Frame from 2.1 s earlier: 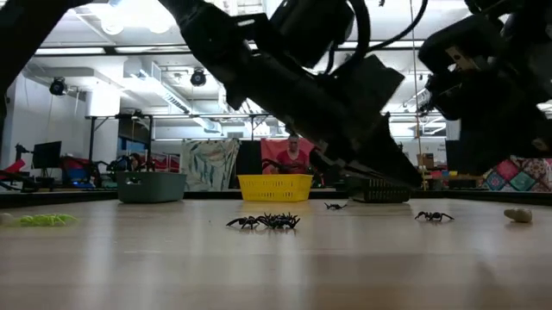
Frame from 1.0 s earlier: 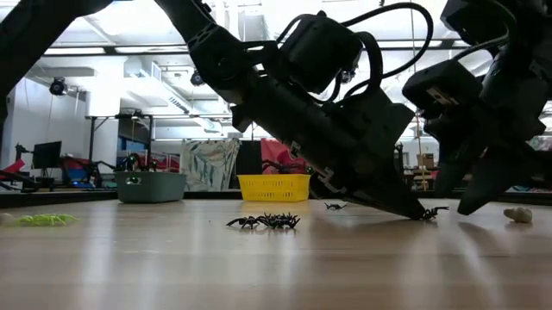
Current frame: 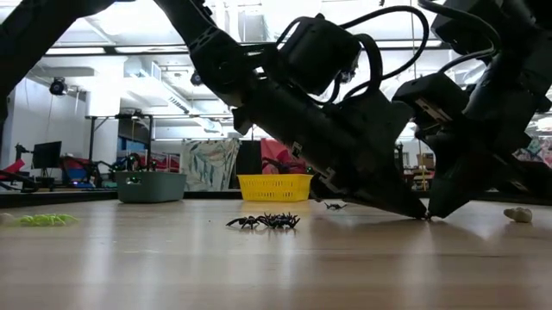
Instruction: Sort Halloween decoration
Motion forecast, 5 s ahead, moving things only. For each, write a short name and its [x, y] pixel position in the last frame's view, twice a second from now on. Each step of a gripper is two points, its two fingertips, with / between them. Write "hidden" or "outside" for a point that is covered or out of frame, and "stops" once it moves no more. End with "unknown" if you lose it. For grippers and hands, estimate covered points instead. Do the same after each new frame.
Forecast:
black toy spider: [430, 214] [425, 180] [360, 124] [349, 133] hidden hidden hidden hidden hidden hidden hidden
robot's left gripper: [420, 208]/[420, 208] [377, 129]/[377, 129] [318, 27]/[318, 27] [296, 38]/[296, 38] [288, 48]/[288, 48] [287, 52]/[287, 52] [275, 72]/[275, 72] [304, 116]/[304, 116] [344, 143]/[349, 142] [336, 184]/[342, 185] [331, 192]/[338, 194]
robot's right gripper: [434, 216]/[434, 216] [425, 177]/[425, 177] [362, 123]/[362, 124] [350, 133]/[350, 133] [375, 180]/[376, 180] [369, 181]/[371, 182] [366, 151]/[372, 152] [374, 69]/[376, 73] [410, 53]/[411, 58] [412, 71]/[414, 76] [412, 71]/[414, 76]

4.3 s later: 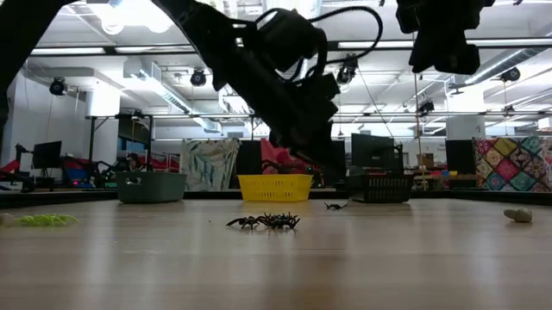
robot's left gripper: [335, 169]/[342, 170] [331, 192]/[338, 194] [326, 199]/[332, 200] [326, 207]/[326, 207] [334, 180]/[334, 180] [336, 150]/[336, 150] [326, 181]/[331, 181] [301, 181]/[301, 181] [273, 144]/[273, 143] [305, 156]/[307, 153] [331, 194]/[333, 193]
robot's right gripper: [411, 66]/[413, 71] [412, 71]/[414, 76] [412, 71]/[414, 76] [410, 70]/[411, 75] [408, 71]/[410, 75] [403, 71]/[405, 76] [381, 114]/[384, 118] [366, 180]/[367, 182] [345, 185]/[346, 187] [354, 182]/[368, 193] [347, 187]/[360, 197]

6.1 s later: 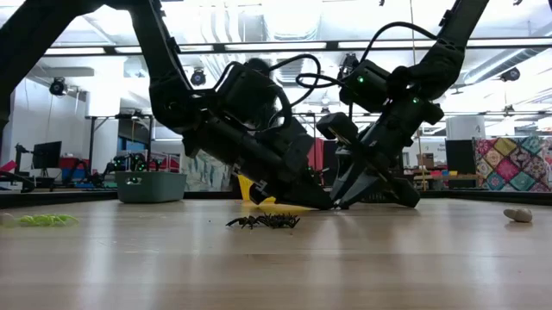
black toy spider: [337, 207] [319, 208] [319, 208] [320, 208] [321, 208] [321, 208] [321, 208] [320, 207] [319, 206] [319, 194] [325, 171]
robot's left gripper: [325, 211]/[327, 211] [304, 200]/[306, 199] [306, 194]/[307, 193] [315, 180]/[317, 178] [310, 210]/[312, 209] [307, 214]/[309, 214] [307, 214]/[309, 214] [309, 213]/[311, 212] [308, 205]/[310, 204] [293, 194]/[295, 193] [271, 152]/[272, 150]
robot's right gripper: [331, 207]/[336, 212] [331, 203]/[332, 204] [335, 204]/[335, 204] [333, 199]/[338, 204] [332, 199]/[338, 205] [321, 203]/[331, 212] [319, 205]/[329, 215] [324, 212]/[326, 214] [324, 205]/[324, 206] [323, 196]/[323, 196] [330, 164]/[330, 164]

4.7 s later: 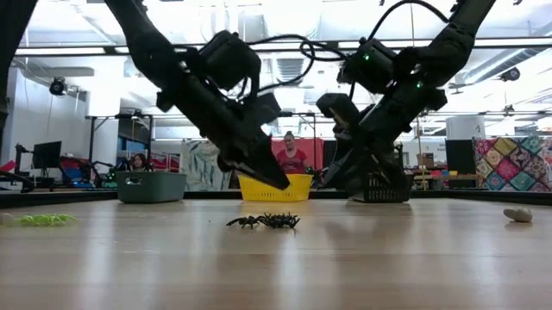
black toy spider: [318, 186] [341, 159] hidden hidden hidden hidden hidden hidden hidden hidden hidden
robot's left gripper: [285, 185]/[286, 184] [263, 124]/[264, 123] [249, 87]/[250, 84] [225, 107]/[227, 104] [113, 130]/[117, 122] outside outside outside outside outside outside
robot's right gripper: [324, 186]/[325, 187] [332, 147]/[333, 147] [377, 154]/[377, 154] [367, 165]/[371, 165] [352, 135]/[356, 136] [350, 137]/[354, 137] [347, 137]/[352, 139] [346, 137]/[350, 138] [345, 136]/[349, 138] stops

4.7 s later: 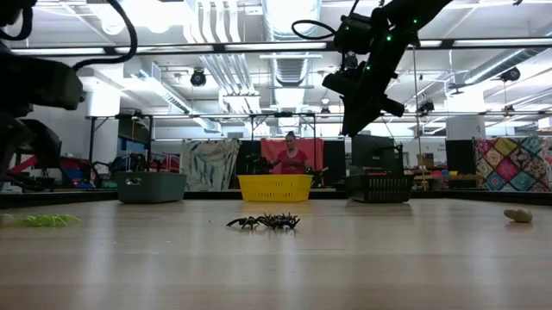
green toy spider: [8, 220] [8, 220] [7, 220] [5, 211] [36, 195] [119, 186] [201, 177] [251, 171] hidden hidden hidden
robot's left gripper: outside outside [1, 223]/outside outside [4, 163]/[4, 163] [167, 94]/[167, 94] [245, 112]/[245, 112] [269, 156]/[269, 156] [271, 164]/[273, 164] [270, 142]/[274, 140] [282, 78]/[285, 73]
robot's right gripper: [344, 136]/[348, 137] [340, 134]/[344, 135] [339, 133]/[344, 135] [339, 133]/[343, 135] [339, 133]/[343, 135] [329, 122]/[333, 124] [336, 98]/[339, 100] [342, 93]/[346, 96] [342, 93]/[346, 96] [338, 84]/[342, 88] [381, 63]/[384, 69]

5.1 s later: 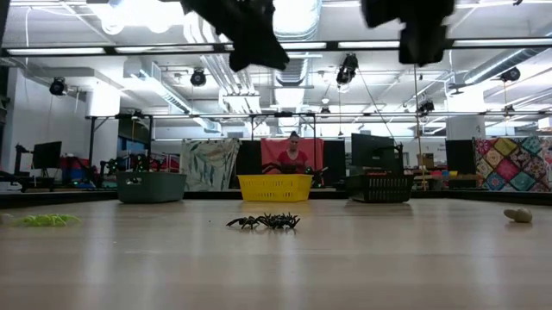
small beige toy skull: [523, 214] [523, 214] [523, 214] [523, 214] [521, 214] [515, 214] hidden hidden hidden hidden [289, 213]
robot's left gripper: [283, 66]/[286, 61] [266, 35]/[267, 27] [245, 36]/[247, 28] [243, 35]/[244, 27] [246, 31]/[247, 23] [245, 32]/[247, 24] outside outside outside outside [195, 46]/[197, 35]
robot's right gripper: [417, 58]/[417, 65] [517, 84]/[506, 91] [537, 177]/[524, 179] [526, 194]/[507, 194] [527, 212]/[506, 212] [524, 223]/[514, 222] [405, 160]/[405, 160] [247, 71]/[247, 71] [178, 120]/[178, 120] [186, 128]/[186, 128] [264, 88]/[264, 89]

